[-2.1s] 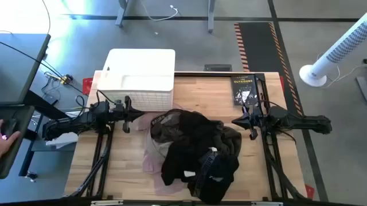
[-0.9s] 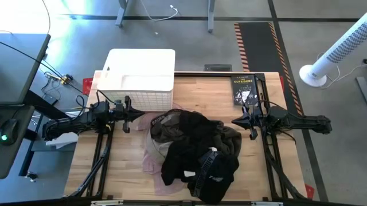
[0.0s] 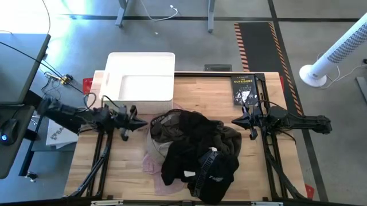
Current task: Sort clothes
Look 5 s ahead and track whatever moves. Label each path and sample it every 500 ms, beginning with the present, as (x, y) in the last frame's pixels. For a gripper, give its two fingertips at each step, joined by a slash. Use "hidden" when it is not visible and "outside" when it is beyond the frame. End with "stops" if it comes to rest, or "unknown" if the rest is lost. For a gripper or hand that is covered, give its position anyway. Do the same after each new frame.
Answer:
black garment: (188, 146) (188, 146) (188, 146) (188, 146) (188, 146) (190, 139) (174, 124) (178, 136) (177, 139) (175, 139) (178, 124)
robot's left gripper: (148, 124)/(148, 124) (170, 135)/(170, 136) (187, 141)/(187, 144) (191, 144)/(189, 153) (191, 146)/(191, 146) (184, 107)/(185, 107) (162, 96)/(162, 96) (183, 125)/(183, 125) (186, 129)/(184, 136) (183, 137)/(183, 138) (184, 115)/(184, 116)

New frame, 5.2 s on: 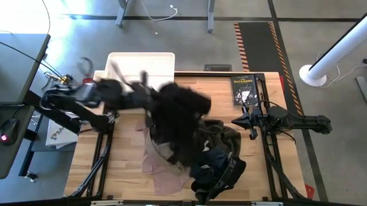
black garment: (179, 119) (139, 57) (143, 68) (152, 85) stops
black and navy underwear: (217, 173) (217, 173) (217, 173) (217, 173) (217, 173) (217, 173) (217, 173) (217, 173) (216, 174) (216, 167) (203, 110)
robot's left gripper: (170, 93)/(171, 95) (114, 24)/(115, 25) (141, 52)/(143, 54) (141, 61)/(146, 66) (166, 97)/(168, 103) (196, 151)/(194, 157) (223, 177)/(217, 185) (232, 176)/(228, 184) (224, 165)/(221, 170) (223, 161)/(223, 161) (198, 87)/(198, 87)

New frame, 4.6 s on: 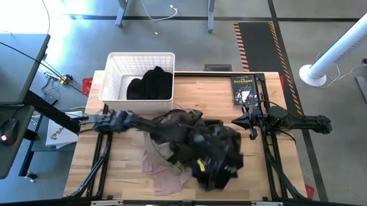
black and navy underwear: (216, 165) (200, 96) (175, 91) (151, 86) (144, 85) (141, 86) (139, 86) (137, 86) stops
robot's left gripper: (227, 153)/(226, 153) (182, 68)/(182, 68) (155, 37)/(155, 37) (134, 53)/(134, 53) (132, 74)/(132, 75) (141, 84)/(142, 86) (134, 73)/(138, 77) (154, 86)/(156, 89) (144, 88)/(147, 91) (141, 78)/(144, 82) (136, 87)/(140, 91)

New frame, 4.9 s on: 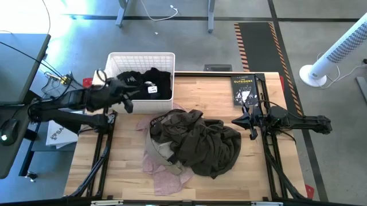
robot's left gripper: (137, 87)/(140, 91) (141, 91)/(144, 96) (144, 95)/(146, 100) (144, 95)/(146, 100) (144, 95)/(146, 100) (143, 93)/(146, 98) (140, 88)/(142, 93) (138, 90)/(140, 95) stops
robot's right gripper: (231, 122)/(231, 122) (231, 122)/(231, 122) (231, 123)/(231, 122) (232, 118)/(232, 118) (243, 111)/(243, 111) (258, 136)/(258, 136) (193, 123)/(193, 122) (193, 133)/(197, 124) (197, 145)/(202, 135) (200, 142)/(201, 139) (198, 120)/(200, 118)

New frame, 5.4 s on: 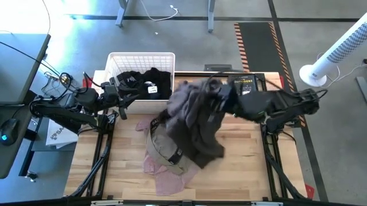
dark grey-brown sweatshirt: (195, 122) (202, 71) (214, 79) (202, 59) (175, 56) (180, 95) (175, 95) (170, 95) (160, 82) (148, 62) (154, 85)
robot's left gripper: (138, 90)/(140, 95) (138, 90)/(140, 95) (140, 89)/(142, 95) (139, 92)/(140, 98) (137, 90)/(138, 97) (169, 102)/(170, 110) (197, 134)/(186, 146) (190, 134)/(182, 142) (146, 71)/(146, 71) (113, 28)/(113, 28) (125, 49)/(125, 49)
robot's right gripper: (197, 93)/(198, 91) (227, 34)/(229, 30) (241, 40)/(243, 36) outside (185, 23)/(185, 19) (195, 52)/(194, 47) (191, 57)/(191, 52) (184, 60)/(184, 57) (179, 37)/(181, 34) (167, 14)/(168, 13) (150, 58)/(151, 55)

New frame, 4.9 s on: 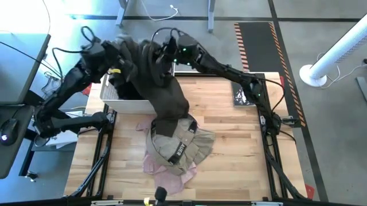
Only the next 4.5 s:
dark grey-brown sweatshirt: (154, 84) (155, 88) (154, 89) (154, 89) (153, 89) (152, 86) (149, 81) (147, 76) (145, 80) (144, 81)
robot's left gripper: (122, 43)/(122, 43) (123, 62)/(127, 64) (114, 63)/(121, 67) (114, 79)/(118, 82) (118, 80)/(120, 84) (119, 82)/(121, 87) (119, 81)/(120, 85) (117, 78)/(119, 83) (119, 76)/(122, 82) (144, 77)/(146, 81)
robot's right gripper: (149, 52)/(150, 50) (155, 70)/(157, 65) (165, 74)/(168, 65) (184, 106)/(186, 97) (178, 110)/(182, 103) (169, 102)/(169, 102) (167, 48)/(167, 48) (151, 53)/(151, 53) (153, 83)/(154, 81) (151, 86)/(153, 79)

